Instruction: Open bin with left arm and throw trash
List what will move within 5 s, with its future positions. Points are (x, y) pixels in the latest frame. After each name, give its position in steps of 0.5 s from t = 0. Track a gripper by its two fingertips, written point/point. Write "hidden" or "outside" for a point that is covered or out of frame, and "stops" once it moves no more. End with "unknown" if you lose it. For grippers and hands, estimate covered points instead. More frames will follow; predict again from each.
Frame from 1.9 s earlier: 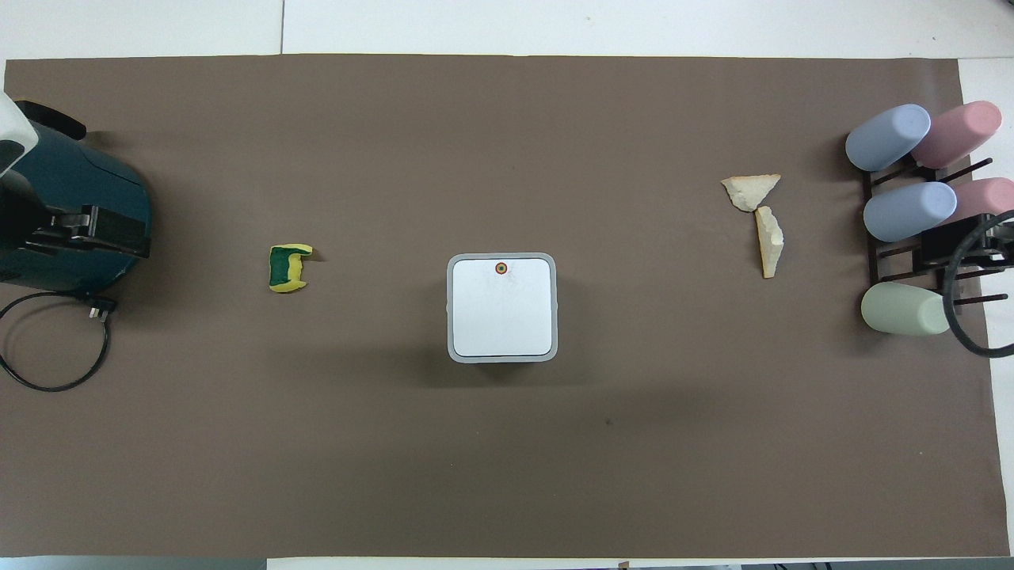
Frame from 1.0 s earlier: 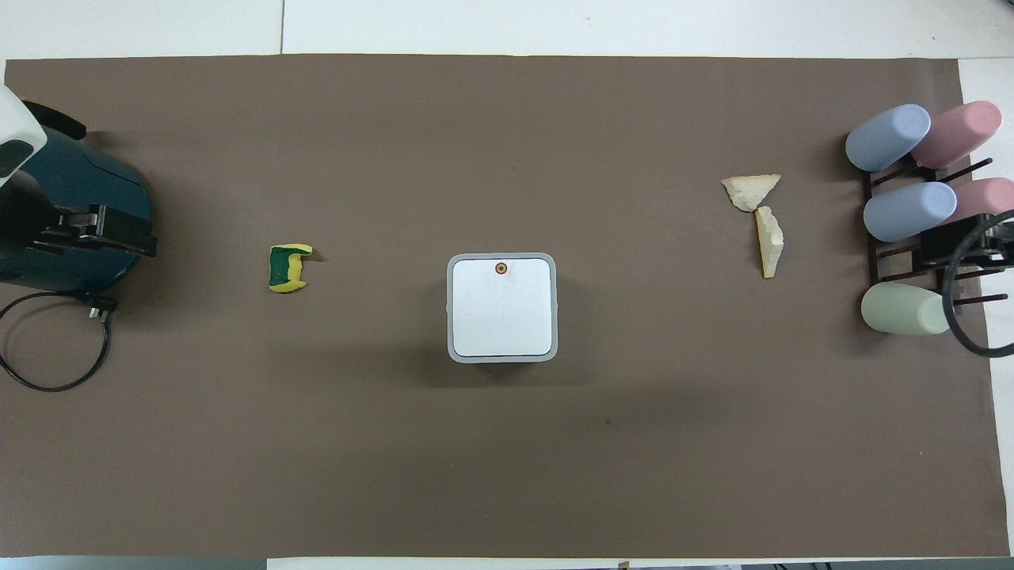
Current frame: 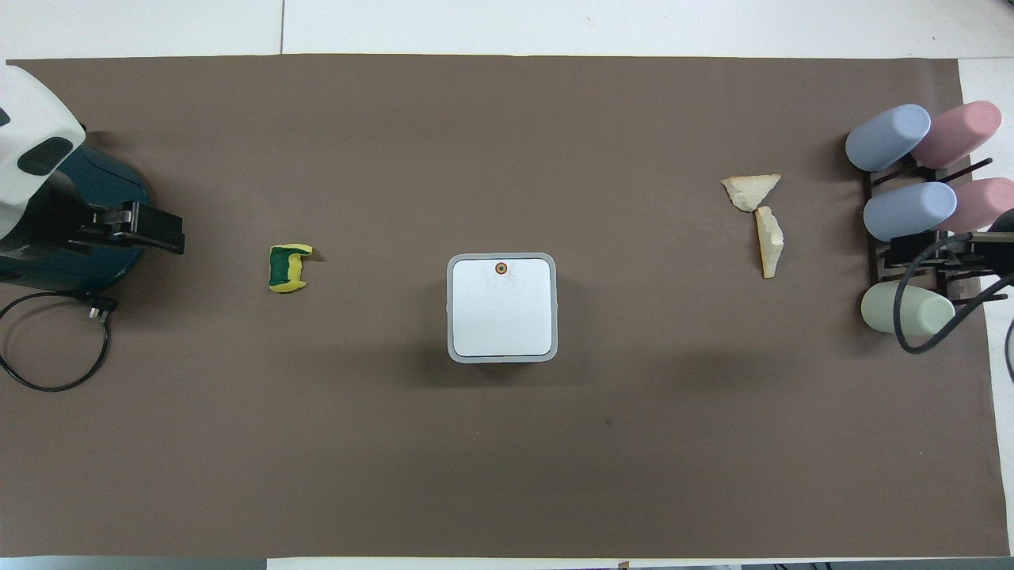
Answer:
white bin lid: (502, 307) (502, 307) (502, 307) (502, 307) (502, 307) (502, 307) (502, 307) (502, 308) (502, 321) (502, 343) (502, 348)
long bread piece: (768, 241) (768, 241) (768, 241) (768, 241) (768, 241) (771, 241) (787, 247) (812, 273) (747, 283) (618, 290) (521, 299)
robot's left gripper: (173, 241)/(86, 242) (194, 232)/(108, 233) (391, 230)/(369, 232) (468, 232)/(467, 232) (491, 250)/(490, 250) (492, 259)/(492, 259) (498, 265)/(497, 265) (499, 266)/(498, 266) (476, 264)/(475, 264) (343, 232)/(342, 232) (275, 231)/(237, 219)
robot's right gripper: (973, 265)/(891, 259) (913, 265)/(844, 260) (868, 240)/(806, 238) (831, 240)/(772, 237) (804, 241)/(751, 238) (778, 240)/(769, 239) (798, 245)/(793, 245) (822, 273)/(815, 273) (767, 281)/(760, 281) (622, 291)/(616, 290) (517, 300)/(511, 299)

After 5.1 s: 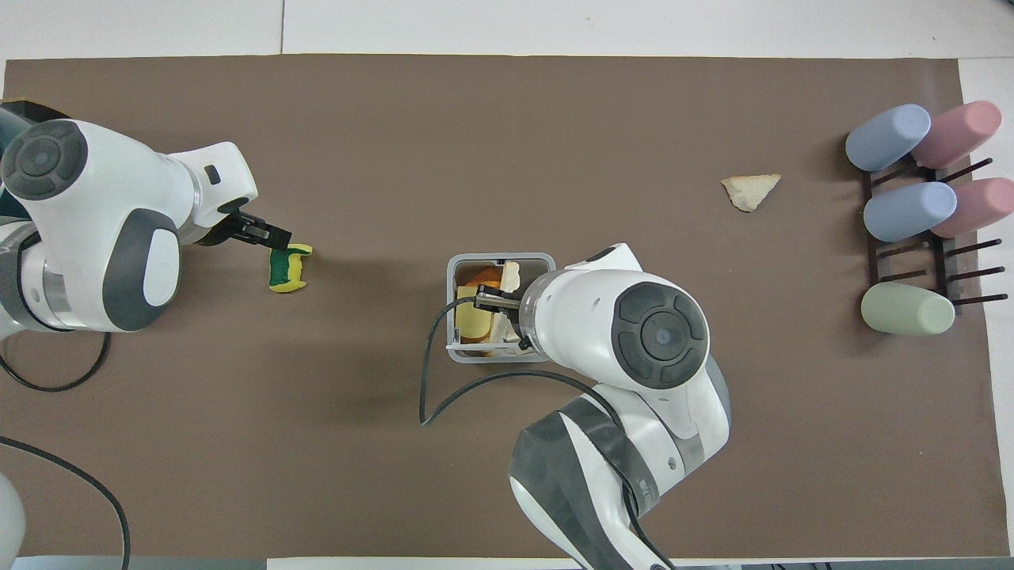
yellow-green sponge piece: (288, 268) (288, 268) (288, 268) (287, 265) (283, 254) (383, 247) (470, 285) (503, 307) (527, 307) stops
triangular bread piece: (749, 190) (749, 190) (749, 190) (749, 190) (749, 190) (749, 190) (749, 190) (750, 187) (755, 182) (728, 194) (611, 224)
robot's left gripper: (278, 235)/(233, 220) (301, 250)/(250, 230) (300, 253)/(249, 231) (300, 259)/(268, 244) (288, 246)/(271, 239) (370, 216)/(348, 213) (483, 270)/(461, 266) (501, 294)/(473, 288) (518, 293)/(457, 279) (356, 194)/(286, 197) (178, 225)/(105, 218)
robot's right gripper: (512, 305)/(506, 303) (536, 309)/(488, 297) (655, 246)/(592, 232) (769, 214)/(708, 207) (793, 212)/(734, 214) (773, 214)/(720, 218) (776, 197)/(724, 200) (760, 200)/(731, 202) (757, 197)/(753, 198) (744, 215)/(740, 216) (604, 249)/(600, 248)

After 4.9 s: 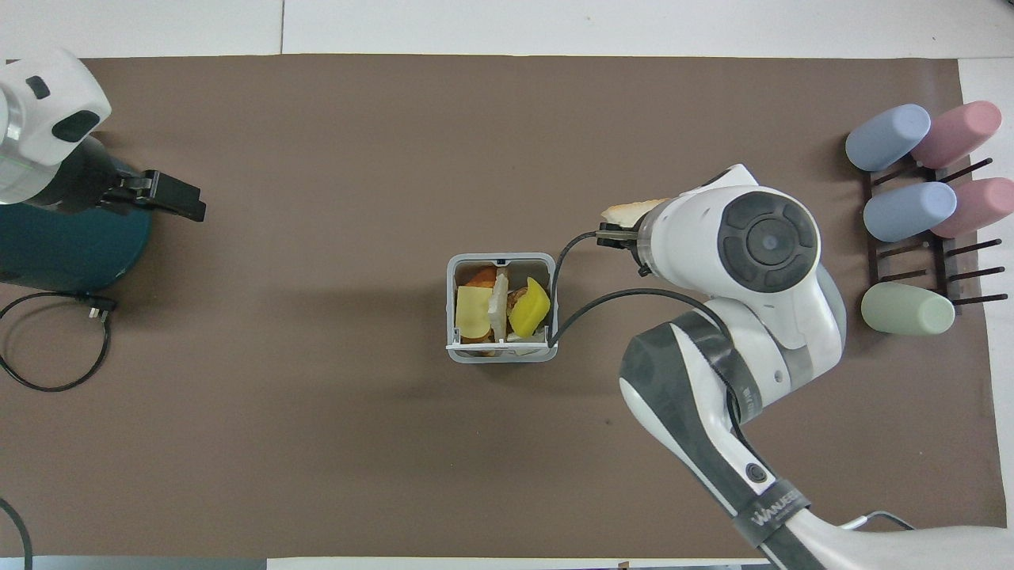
triangular bread piece: (634, 217) (533, 246) (504, 269) (490, 281) stops
robot's left gripper: (196, 208)/(125, 203) (141, 262)/(57, 254) stops
robot's right gripper: (634, 241)/(630, 241) (533, 271)/(529, 269) (501, 294)/(498, 292) (499, 318)/(482, 311) (541, 316)/(480, 288) (638, 260)/(575, 238) (653, 250)/(589, 233) (747, 205)/(682, 192) (878, 206)/(804, 194) (961, 247)/(874, 236) (983, 253)/(891, 242)

